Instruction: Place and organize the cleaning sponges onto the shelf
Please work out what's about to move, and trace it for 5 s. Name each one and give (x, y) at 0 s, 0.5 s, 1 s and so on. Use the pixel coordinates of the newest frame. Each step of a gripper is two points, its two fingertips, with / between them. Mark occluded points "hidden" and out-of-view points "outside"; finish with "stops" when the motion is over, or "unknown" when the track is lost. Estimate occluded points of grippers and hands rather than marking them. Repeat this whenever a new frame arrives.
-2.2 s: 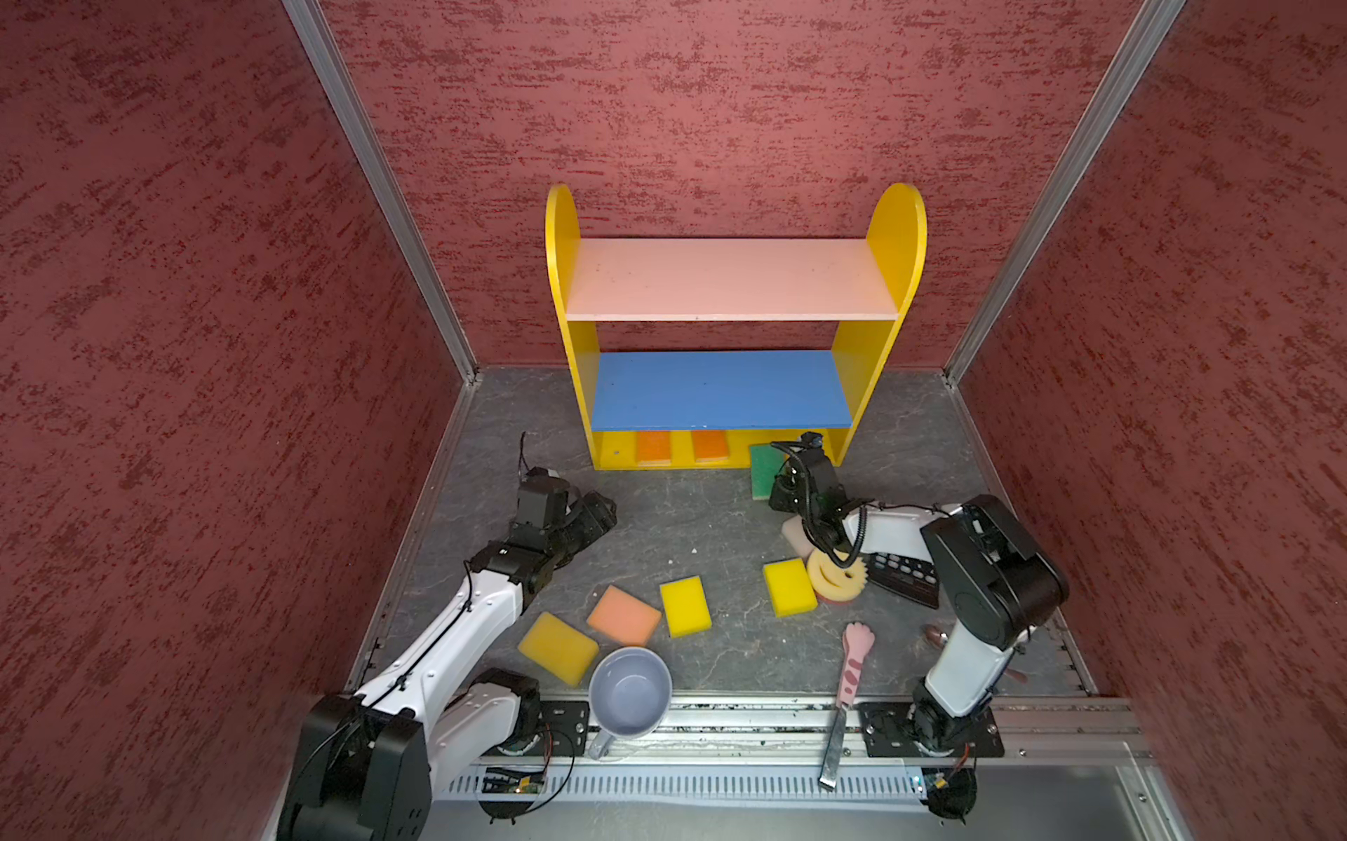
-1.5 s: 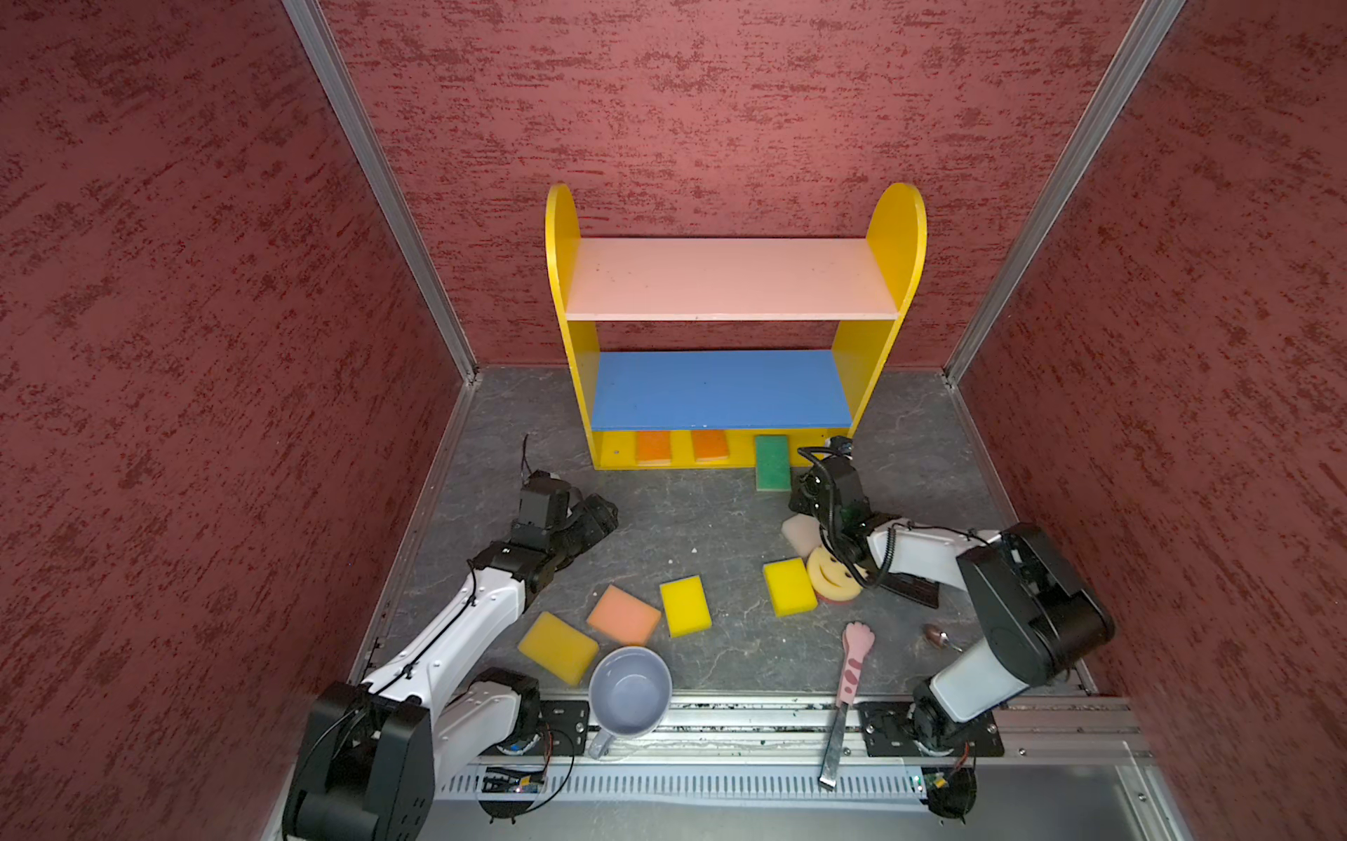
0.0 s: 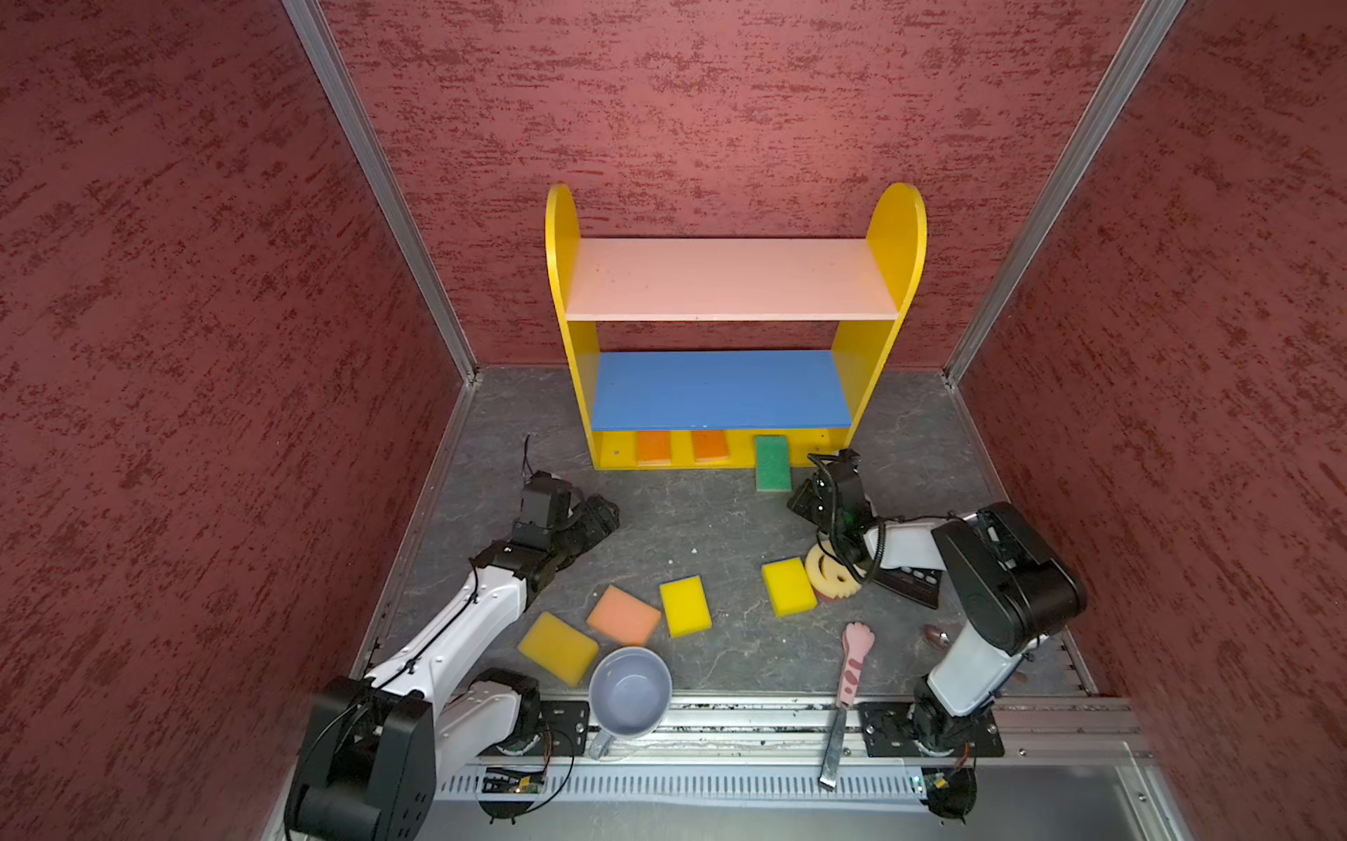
green sponge: (772, 463) (773, 455) (774, 447) (775, 439) stops
robot's right gripper: (795, 491)/(795, 491) (766, 503)/(766, 503) (771, 490)/(771, 490) (772, 466)/(772, 466) (784, 480)/(784, 480) (787, 465)/(787, 465) (785, 461)/(785, 461) (789, 469)/(789, 469) (751, 481)/(751, 481) (710, 475)/(710, 475) (703, 463)/(703, 463)

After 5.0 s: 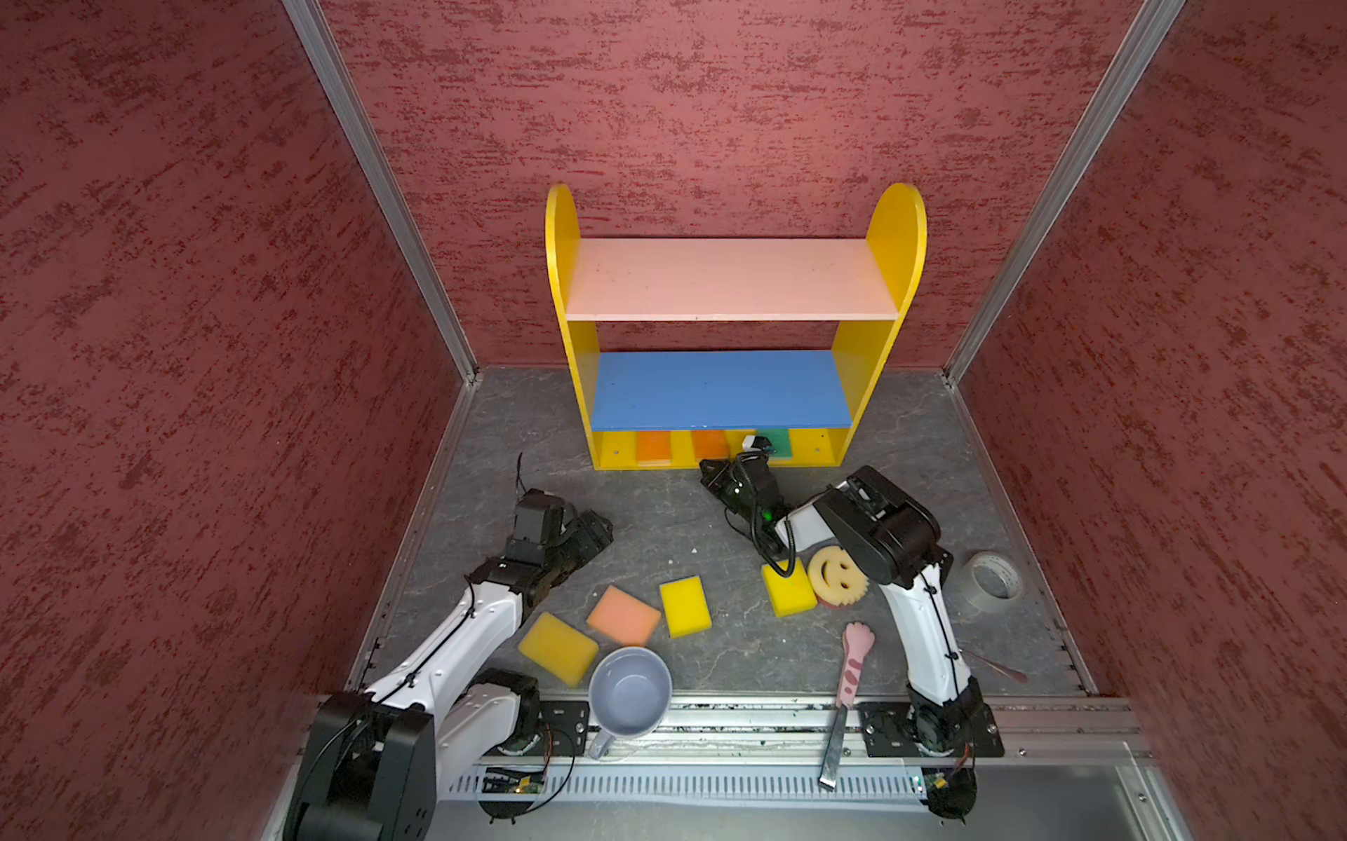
robot's left gripper: (578, 551)/(610, 525) (578, 552)/(610, 526) (581, 551)/(607, 529) (601, 531)/(610, 522) (628, 488)/(628, 488) (638, 479)/(639, 479) (641, 472)/(641, 472) stops
robot's right gripper: (703, 463)/(703, 463) (700, 460)/(700, 460) (708, 477)/(708, 477) (684, 486)/(684, 486) (700, 498)/(700, 498) (719, 495)/(719, 495) (727, 487)/(727, 487) (736, 492)/(736, 492) (741, 499)/(741, 499) stops

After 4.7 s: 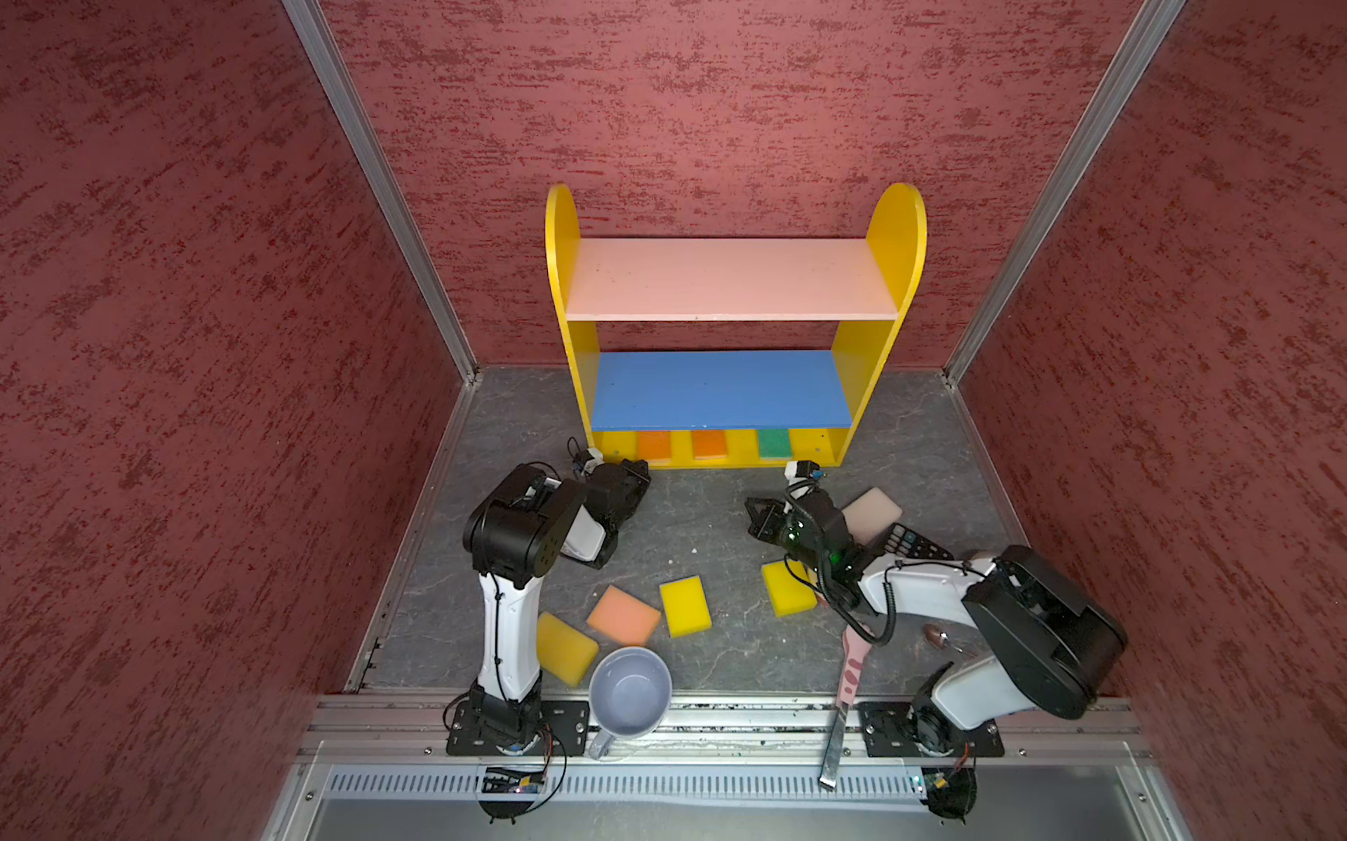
robot's left gripper: (644, 464)/(645, 463) (642, 466)/(644, 462) (640, 467)/(643, 460) (640, 467)/(644, 457) (639, 474)/(643, 465) (615, 478)/(623, 467) (554, 518)/(580, 494) (538, 514)/(578, 481) (538, 511)/(572, 478) stops
robot's right gripper: (747, 502)/(747, 502) (747, 503)/(747, 503) (748, 505)/(748, 505) (749, 507)/(749, 507) (751, 511)/(751, 511) (759, 512)/(759, 512) (778, 512)/(796, 510) (787, 525)/(806, 523) (777, 488)/(784, 493) (777, 476)/(781, 484) (784, 473)/(785, 479)

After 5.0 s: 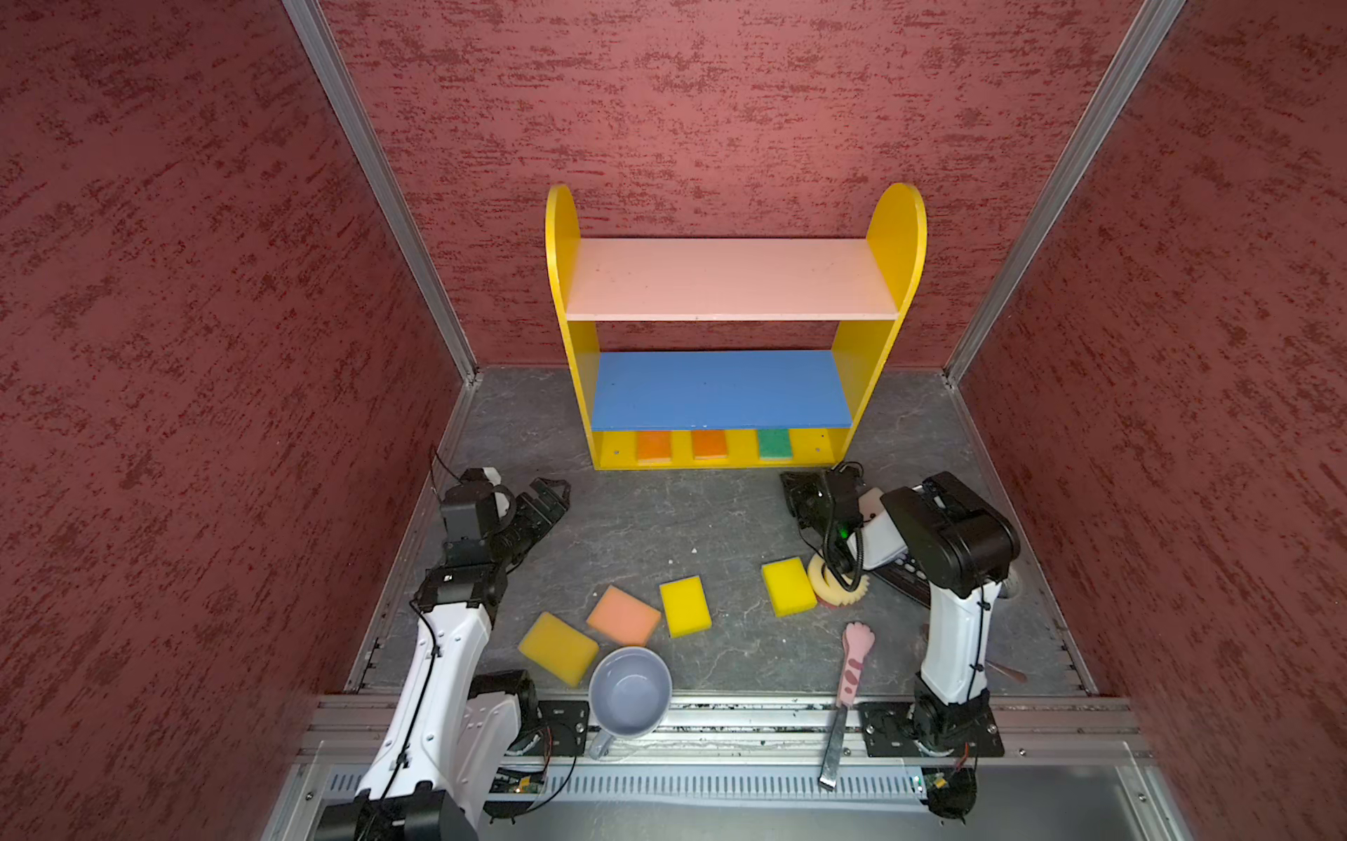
robot's left gripper: (537, 519)/(567, 485) (537, 524)/(566, 489) (534, 524)/(563, 489) (536, 527)/(564, 491) (554, 524)/(586, 492) (554, 510)/(587, 478) (557, 510)/(589, 478) (559, 508)/(591, 477) (561, 508)/(593, 476) (564, 505)/(595, 475) (565, 534)/(605, 509)
robot's right gripper: (783, 475)/(785, 480) (782, 461)/(784, 469) (782, 460)/(783, 467) (769, 467)/(773, 474) (737, 466)/(749, 470) (684, 595)/(699, 588) (679, 607)/(696, 600) (684, 595)/(704, 587) (687, 614)/(706, 608) (736, 562)/(760, 558) (707, 556)/(726, 549)

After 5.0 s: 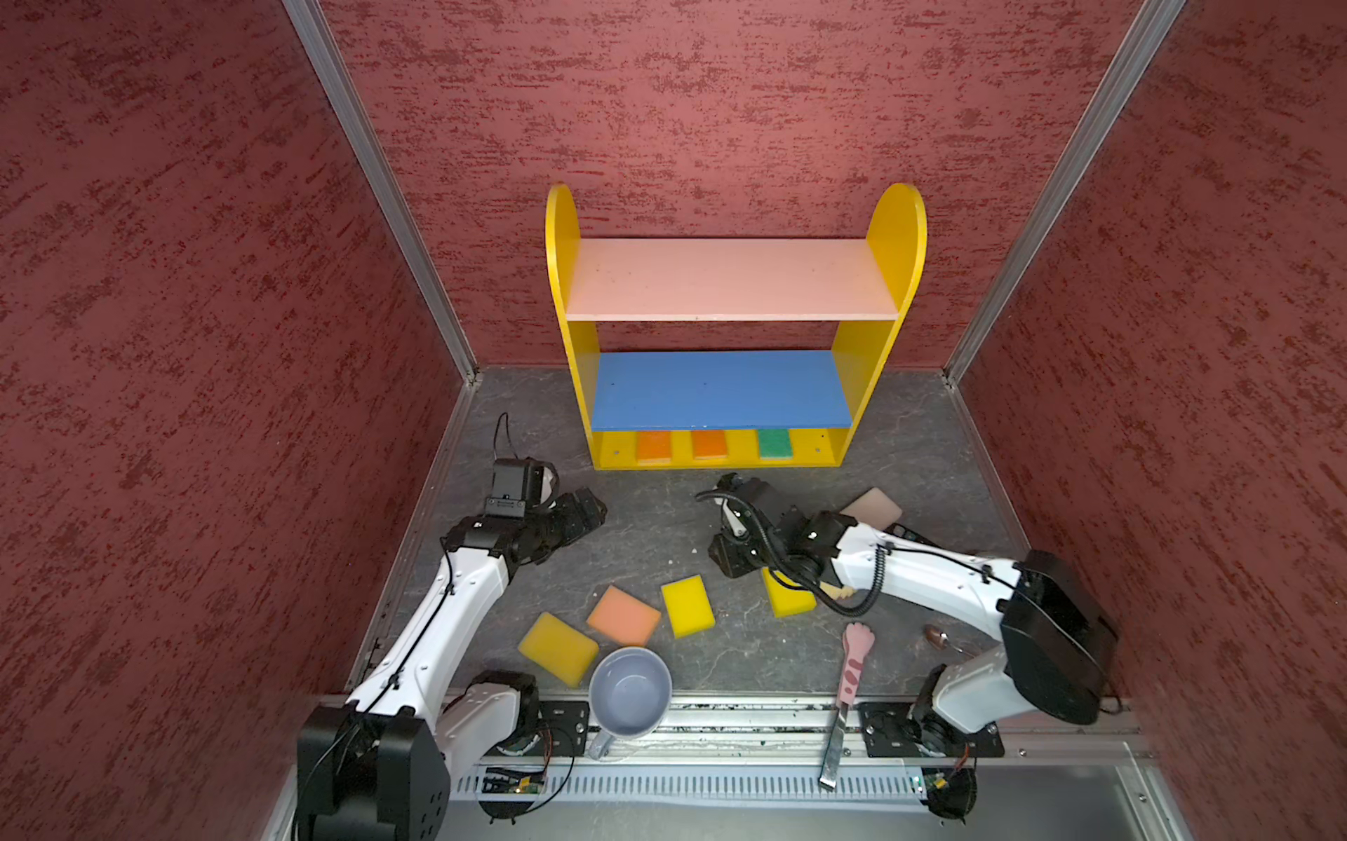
peach sponge: (623, 616) (623, 616) (622, 615) (626, 574) (624, 550) (622, 553) (621, 553) (619, 537) (623, 437) (652, 387) (652, 388)
robot's left gripper: (565, 534)/(605, 509) (546, 535)/(581, 501) (543, 540)/(572, 503) (549, 536)/(577, 499) (562, 535)/(591, 500) (571, 535)/(601, 501) (571, 534)/(601, 500) (578, 524)/(593, 507) (570, 515)/(585, 498) (556, 521)/(572, 502) (556, 525)/(572, 506)
robot's right gripper: (707, 556)/(726, 549) (615, 606)/(630, 589) (613, 618)/(626, 601) (622, 576)/(622, 576) (644, 520)/(654, 516) (661, 522)/(680, 517) (632, 541)/(650, 534) (638, 543)/(638, 543) (643, 437)/(643, 437) (668, 397)/(668, 397) (668, 397)/(668, 397)

